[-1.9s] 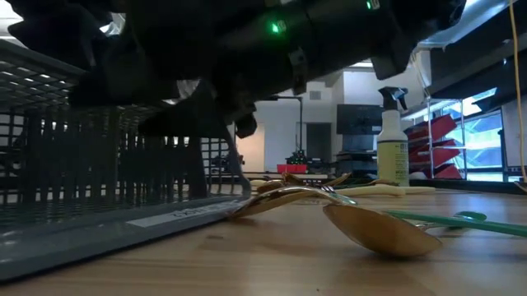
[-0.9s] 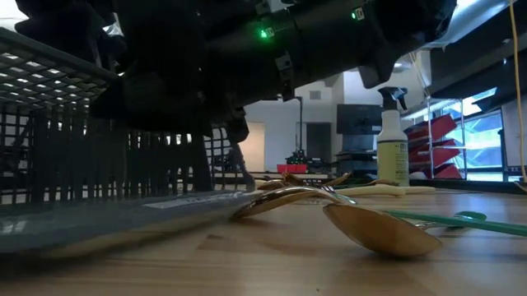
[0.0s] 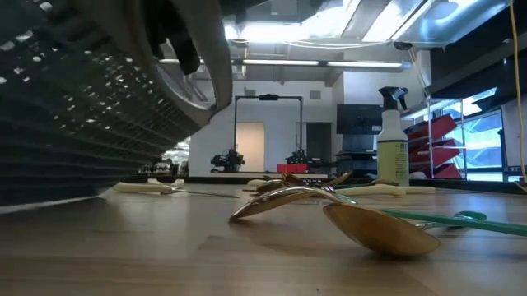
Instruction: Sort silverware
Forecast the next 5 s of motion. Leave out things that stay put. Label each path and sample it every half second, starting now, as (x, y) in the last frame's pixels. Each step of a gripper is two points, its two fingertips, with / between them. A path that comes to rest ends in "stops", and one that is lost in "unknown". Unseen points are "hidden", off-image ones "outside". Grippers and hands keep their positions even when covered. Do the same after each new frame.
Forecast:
gray plastic cutlery basket: (78, 95) (86, 68) (93, 31) (95, 21) (140, 54) (173, 70) (181, 76) (185, 78) (184, 78) (182, 77) (178, 75)
shiny gold spoon: (293, 201) (293, 201) (293, 201) (293, 201) (293, 201) (293, 201) (297, 201) (301, 201) stops
robot's left gripper: outside outside outside outside outside outside outside outside (106, 4)/outside (101, 12)/outside (80, 18)/(54, 2)
robot's right gripper: (48, 41)/(48, 41) (103, 17)/(103, 17) outside outside outside outside (142, 10)/(142, 10) (142, 10)/(142, 10) (141, 9)/(141, 9) stops

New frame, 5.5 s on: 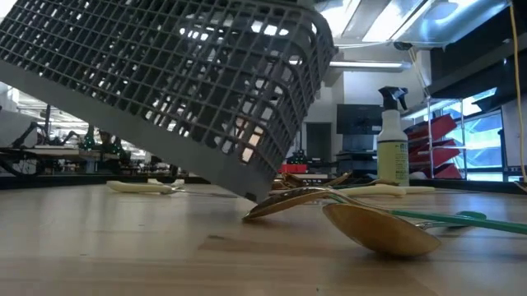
gray plastic cutlery basket: (173, 72) (161, 80) (155, 64) (150, 37) (140, 27) (138, 21) (125, 52) (108, 95) (94, 114) stops
robot's left gripper: (55, 2)/(54, 2) (48, 1)/(48, 1) outside outside outside outside outside outside outside outside outside
robot's right gripper: (143, 11)/(141, 9) (159, 0)/outside outside outside outside outside outside outside stops

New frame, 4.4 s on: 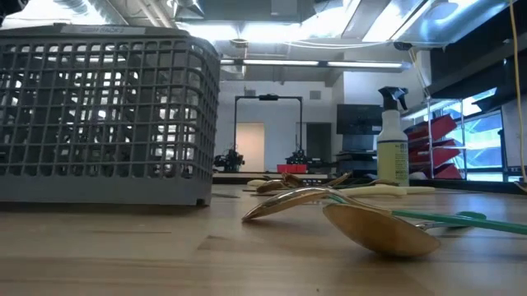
robot's left gripper: outside outside outside outside outside outside (25, 39)/(6, 31) (11, 48)/outside outside outside outside
robot's right gripper: outside outside outside outside outside (264, 0)/(264, 0) (169, 35)/(169, 35) (180, 88)/(180, 88) (187, 106)/(187, 106) (189, 115)/(189, 115) (188, 115)/(188, 115)

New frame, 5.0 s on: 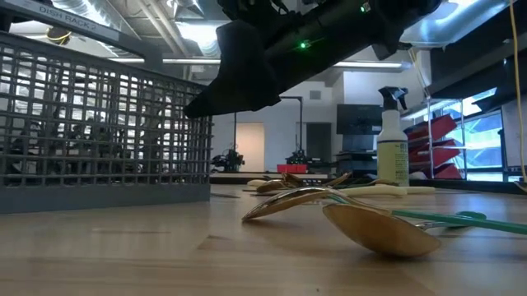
robot's left gripper: outside outside (11, 46)/outside (56, 11)/(38, 0) outside outside outside (143, 29)/(143, 27) (184, 45)/(184, 44) (212, 46)/(212, 46) (217, 70)/(217, 70)
robot's right gripper: (188, 115)/(188, 115) (189, 116)/(189, 116) (192, 114)/(192, 114) (222, 64)/(222, 64) (252, 81)/(252, 81) (254, 98)/(254, 98) (265, 97)/(265, 97) (264, 88)/(264, 88) (263, 87)/(263, 87) (261, 65)/(261, 65) (270, 81)/(270, 81)

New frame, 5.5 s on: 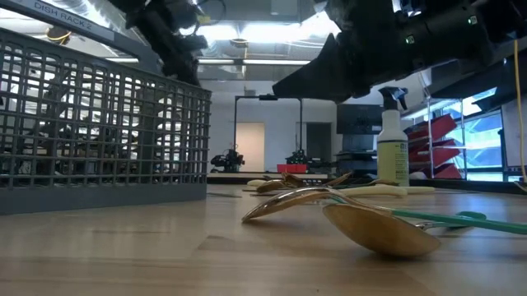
robot's left gripper: (200, 96)/(200, 96) (168, 108)/(168, 108) (171, 126)/(168, 126) (169, 158)/(154, 156) (164, 175)/(147, 177) (169, 177)/(153, 180) (171, 176)/(156, 178) (168, 171)/(152, 173) (166, 177)/(149, 180) (160, 188)/(142, 190) (150, 190)/(141, 190)
robot's right gripper: (273, 93)/(273, 93) (275, 99)/(275, 99) (282, 102)/(282, 102) (284, 106)/(284, 106) (284, 106)/(284, 106) (284, 107)/(284, 107) stops

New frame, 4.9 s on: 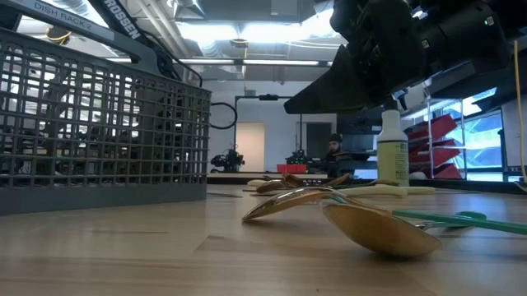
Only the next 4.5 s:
cream-handled knife: hidden hidden hidden hidden hidden hidden hidden (226, 88) (251, 48) (266, 94)
robot's left gripper: (152, 189)/(142, 190) (145, 190)/(139, 190) (143, 186)/(138, 186) (135, 180)/(130, 179) (135, 179)/(130, 178) (140, 169)/(135, 169) (168, 138)/(164, 139) (203, 106)/(200, 105) (245, 64)/(244, 62) (237, 36)/(237, 36)

